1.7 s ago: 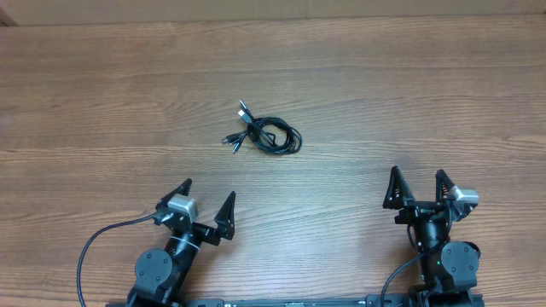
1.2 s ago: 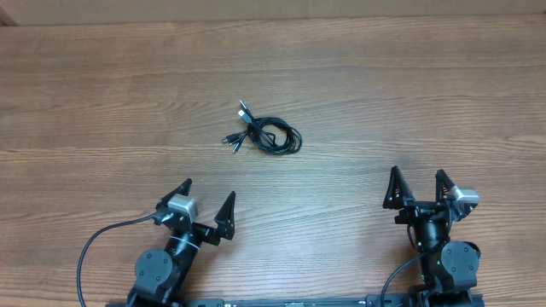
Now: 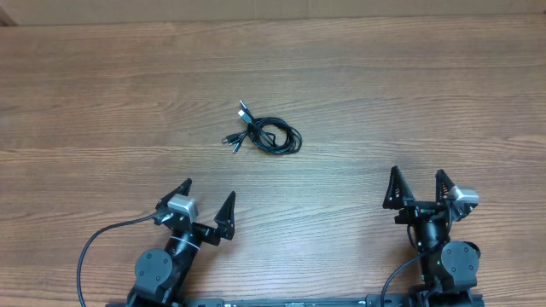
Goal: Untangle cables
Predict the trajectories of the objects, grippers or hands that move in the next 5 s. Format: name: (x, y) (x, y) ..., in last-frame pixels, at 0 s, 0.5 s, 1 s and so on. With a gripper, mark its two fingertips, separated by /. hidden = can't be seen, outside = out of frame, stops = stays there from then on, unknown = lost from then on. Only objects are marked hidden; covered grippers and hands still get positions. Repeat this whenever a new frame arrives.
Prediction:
robot's left gripper: (192, 181)/(232, 192) (192, 181)/(232, 192) (187, 181)/(229, 190) (186, 181)/(228, 190) (184, 185)/(226, 194) (173, 192)/(218, 203) (173, 179)/(221, 191) (218, 164)/(259, 175) (259, 173)/(259, 173) (226, 170)/(254, 169) (217, 182)/(254, 178)

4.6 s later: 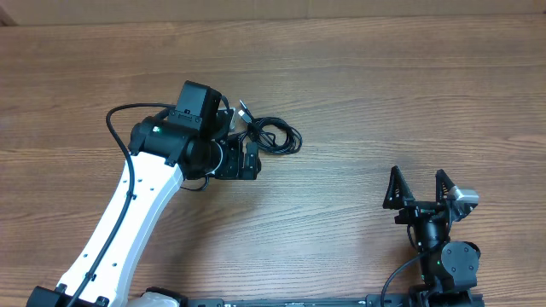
robot's left gripper: (218, 169)/(259, 168) (217, 185)/(253, 180) (202, 188)/(242, 182) (201, 185)/(243, 179) (204, 177)/(245, 169) (206, 172)/(247, 163) (206, 176)/(246, 166) stops

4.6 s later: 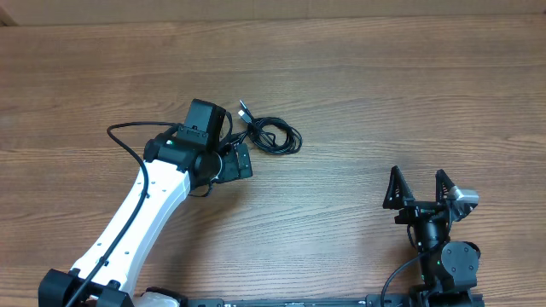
robot's left gripper: (206, 177)/(246, 166) (206, 177)/(246, 166) (216, 173)/(236, 167) (216, 172)/(236, 167) (205, 174)/(245, 163) (212, 177)/(249, 167) (213, 182)/(251, 172) (214, 186)/(251, 178) (219, 178)/(256, 172) stops

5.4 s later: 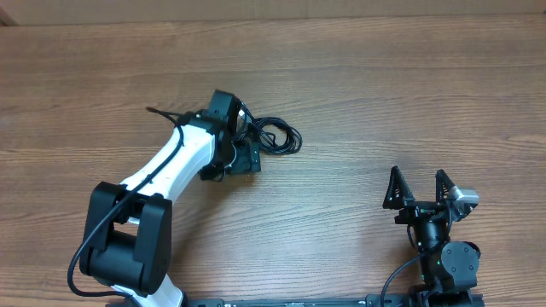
black cable bundle: (266, 134) (266, 134) (266, 134) (266, 134) (266, 134) (266, 134) (268, 134) (266, 136) (253, 144) (243, 149) (247, 151)
robot's left gripper: (221, 173)/(255, 167) (237, 141)/(242, 140) (228, 146)/(244, 144) (229, 142)/(246, 138) (238, 131)/(242, 130) (237, 130)/(248, 128) (234, 134)/(250, 130) (242, 128)/(257, 124) (240, 140)/(243, 139) (217, 141)/(235, 139) (228, 140)/(243, 139)
robot's right gripper: (396, 170)/(436, 172) (396, 170)/(436, 172) (396, 170)/(436, 172) (396, 170)/(436, 172) (396, 170)/(436, 172) (396, 170)/(436, 172) (396, 170)/(436, 172) (396, 170)/(436, 172) (396, 170)/(436, 172) (396, 170)/(436, 172) (385, 174)/(422, 172)

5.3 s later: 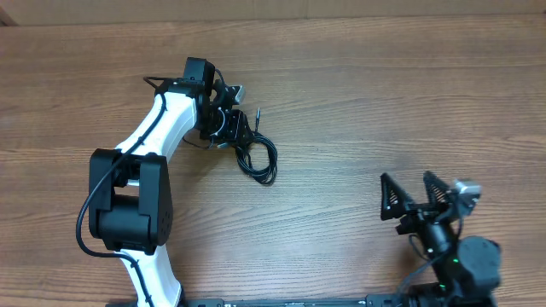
black cable bundle: (252, 153) (252, 153) (252, 153) (251, 152) (251, 152) (251, 152) (251, 152) (253, 153) (256, 156) (263, 158) (270, 160)
robot's left gripper: (240, 138)/(253, 138) (239, 137)/(254, 137) (244, 134)/(248, 134) (239, 135)/(249, 135) (233, 136)/(237, 136) (238, 137)/(248, 136) (236, 138)/(249, 137) (234, 139)/(248, 138) (231, 142)/(249, 141) (225, 147)/(251, 145) (229, 149)/(259, 147)
robot's right gripper: (385, 177)/(423, 174) (375, 149)/(414, 155) (348, 151)/(351, 152) (307, 161)/(317, 165) (279, 170)/(291, 174) (275, 172)/(287, 176) (271, 171)/(283, 175) (273, 175)/(280, 177) (285, 179)/(290, 181) (287, 179)/(299, 183) (294, 180)/(306, 185)

